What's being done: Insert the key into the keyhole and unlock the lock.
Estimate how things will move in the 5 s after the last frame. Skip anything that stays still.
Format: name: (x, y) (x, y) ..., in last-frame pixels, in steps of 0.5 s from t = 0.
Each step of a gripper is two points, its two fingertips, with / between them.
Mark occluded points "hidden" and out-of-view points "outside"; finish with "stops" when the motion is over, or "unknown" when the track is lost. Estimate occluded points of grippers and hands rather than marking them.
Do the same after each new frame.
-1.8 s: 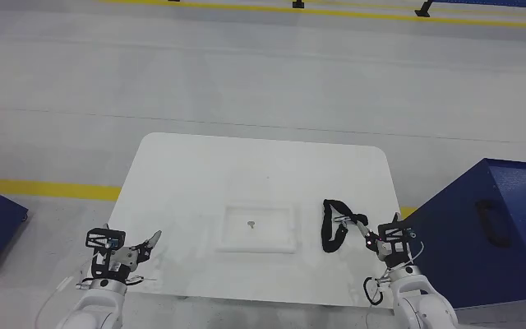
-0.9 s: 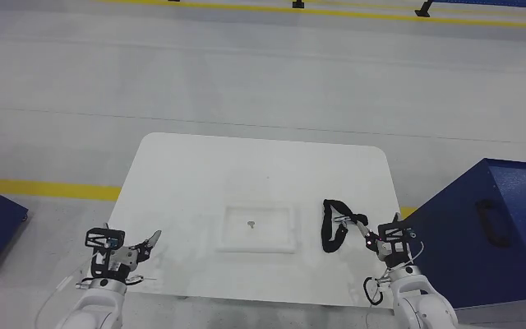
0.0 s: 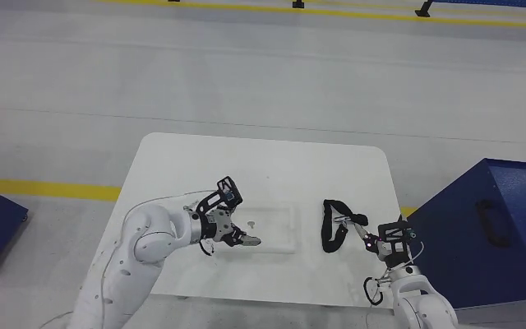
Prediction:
small metal key: (251, 224) (251, 224) (251, 224) (251, 224) (251, 224) (251, 224) (251, 224) (251, 224) (252, 225) (254, 220) (259, 209)
robot's left gripper: (241, 202)/(261, 243) (247, 201)/(263, 239) (246, 201)/(262, 239) (248, 204)/(257, 243) (254, 208)/(260, 238) (256, 219)/(258, 230) (256, 223)/(256, 228) (254, 224)/(255, 228) (254, 225)/(254, 226) (255, 218)/(255, 218) (268, 203)/(268, 204)

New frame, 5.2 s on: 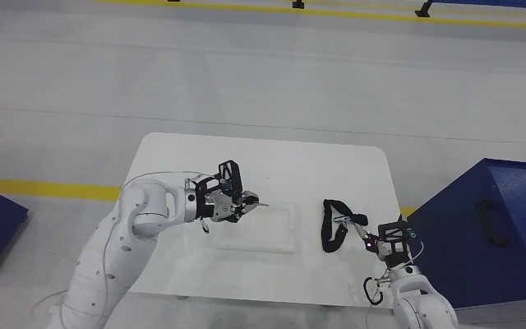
chain lock with black sleeve: (339, 223) (339, 223) (339, 223) (339, 223) (339, 223) (339, 223) (337, 222) (337, 219) (339, 218) (345, 219) (364, 220)
robot's right gripper: (353, 225)/(402, 217) (353, 225)/(402, 217) (363, 211)/(411, 200) (364, 221)/(402, 195) (354, 230)/(376, 193) (344, 230)/(361, 196) (347, 216)/(348, 213) (351, 210)/(352, 209) (359, 203)/(360, 202) (351, 210)/(352, 209) (368, 197)/(369, 196)

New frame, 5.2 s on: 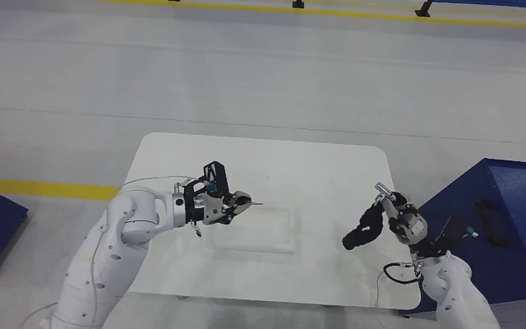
chain lock with black sleeve: (370, 220) (380, 210) (358, 210) (342, 208) (344, 202) (330, 212) (328, 211) (314, 216) (330, 222) (355, 240) (364, 251)
robot's right gripper: (385, 195)/(386, 194) (401, 193)/(401, 192) (378, 187)/(378, 186) (370, 186)/(369, 185) (374, 168)/(374, 167) (351, 184)/(351, 183) (337, 190)/(337, 188) (328, 183)/(327, 183) (319, 183)/(318, 184) (359, 216)/(358, 218) (354, 215)/(353, 216)

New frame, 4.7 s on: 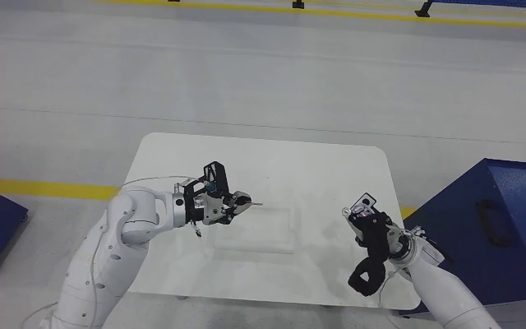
small metal key: (254, 204) (260, 206) (265, 208) (280, 219) (294, 233) (302, 242) (307, 242) (309, 243) stops
chain lock with black sleeve: (370, 249) (359, 253) (347, 257) (345, 261) (344, 265) (344, 266) (344, 267) stops
robot's left gripper: (253, 202)/(253, 203) (255, 204)/(255, 205) (266, 209)/(266, 210) (284, 222)/(284, 223) (291, 234)/(291, 235) (301, 244)/(301, 245) (307, 244)/(307, 245) stops
robot's right gripper: (354, 214)/(353, 216) (337, 223)/(336, 224) (332, 229)/(330, 230) (322, 239)/(321, 240) (320, 236)/(320, 237) (327, 241)/(326, 242) (327, 240)/(326, 241) (328, 241)/(327, 242) (327, 242)/(326, 243) (325, 242)/(324, 243) (322, 244)/(321, 245)

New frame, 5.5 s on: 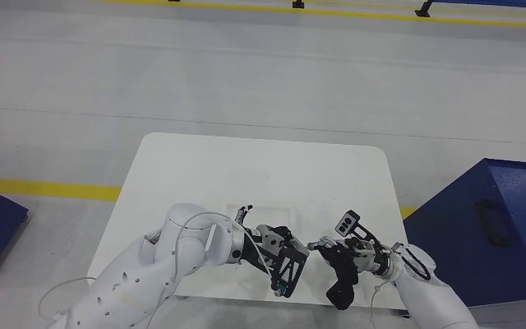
small metal key: (307, 248) (307, 248) (307, 248) (309, 233) (318, 214) (326, 209) (328, 212) (327, 214) (325, 219) (325, 216) (329, 208)
chain lock with black sleeve: (340, 271) (340, 271) (341, 271) (344, 265) (347, 253) (352, 250) (353, 252) (353, 253) (351, 255) (351, 253) (354, 246)
robot's left gripper: (307, 250)/(307, 250) (308, 250)/(308, 251) (316, 222)/(295, 275) (309, 200)/(297, 264) (311, 188)/(316, 229) (325, 190)/(325, 191) (334, 194)/(334, 194) (335, 195)/(335, 195) (335, 195)/(335, 196) (334, 194)/(334, 195) (323, 185)/(323, 185)
robot's right gripper: (322, 245)/(321, 247) (322, 245)/(321, 246) (323, 245)/(322, 247) (327, 232)/(326, 234) (332, 221)/(331, 222) (342, 217)/(341, 218) (344, 220)/(343, 221) (343, 222)/(342, 223) (341, 224)/(340, 225) (339, 224)/(338, 225) (348, 211)/(346, 212)

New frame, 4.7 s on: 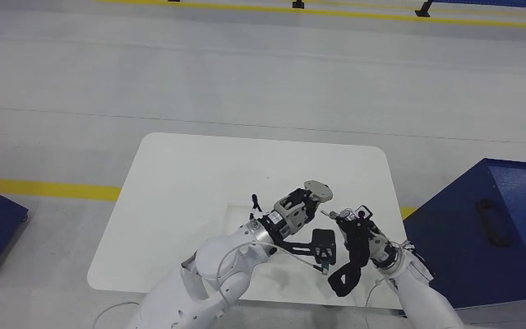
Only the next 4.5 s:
small metal key: (325, 213) (332, 204) (342, 195) (345, 192) (335, 199) (329, 202) (327, 203) (328, 202) (330, 202) (332, 206)
chain lock with black sleeve: (351, 250) (356, 243) (364, 230) (366, 224) (358, 229) (352, 232) (350, 233) (350, 233) (351, 233) (352, 237)
robot's left gripper: (329, 185)/(329, 186) (322, 176)/(325, 194) (287, 145)/(314, 198) (297, 157)/(341, 200) (304, 190)/(325, 169) (308, 197)/(327, 185) (314, 201)/(327, 193) (322, 203)/(331, 198) (328, 201)/(328, 201) (332, 207)/(333, 207)
robot's right gripper: (342, 218)/(340, 220) (348, 211)/(346, 212) (359, 198)/(357, 199) (368, 199)/(366, 199) (358, 200)/(357, 201) (351, 206)/(350, 206) (351, 205)/(349, 205) (351, 204)/(349, 205) (351, 205)/(350, 206) (352, 209)/(351, 209)

